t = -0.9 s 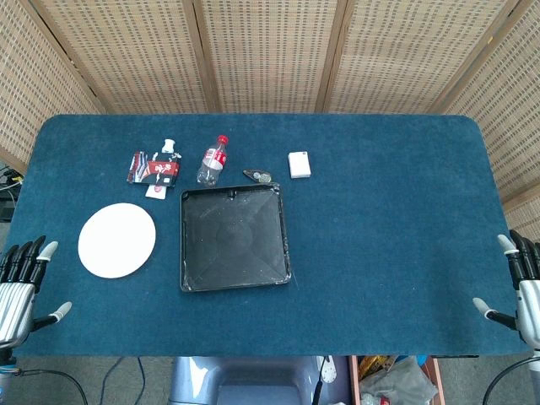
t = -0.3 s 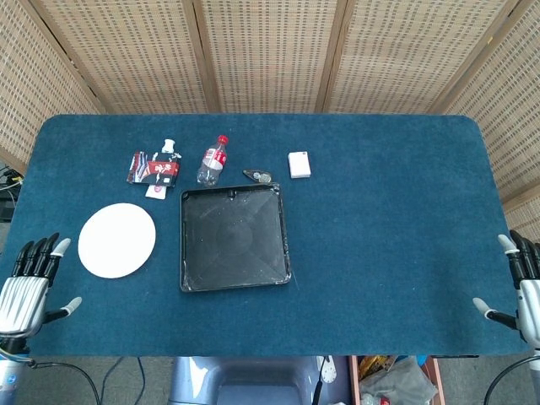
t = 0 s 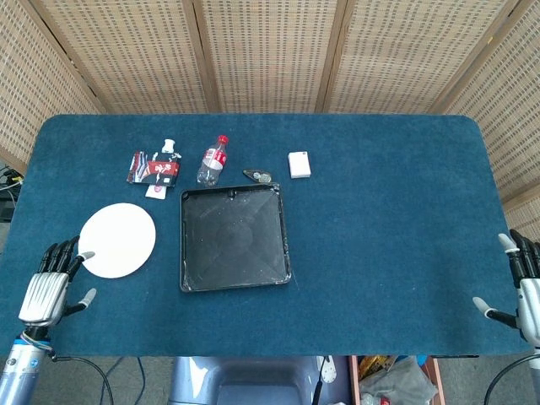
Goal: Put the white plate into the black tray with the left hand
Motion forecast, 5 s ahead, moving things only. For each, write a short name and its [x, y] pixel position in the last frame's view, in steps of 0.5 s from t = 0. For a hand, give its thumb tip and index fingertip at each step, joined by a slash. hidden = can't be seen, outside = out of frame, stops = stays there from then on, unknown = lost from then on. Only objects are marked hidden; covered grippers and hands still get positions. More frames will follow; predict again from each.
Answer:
white round plate: [116, 240] [116, 240] [116, 240] [117, 236] [117, 231] [123, 228] [188, 221] [224, 223] [228, 231] [227, 235] [228, 236]
left robot hand: [94, 290]/[93, 254] [107, 281]/[106, 257] [112, 279]/[111, 257] [113, 273]/[113, 254] [105, 258]/[108, 248] [105, 232]/[110, 226] [173, 225]/[178, 220] [208, 230]/[212, 225] [206, 253]/[212, 234] [199, 262]/[207, 220] [153, 261]/[151, 204]

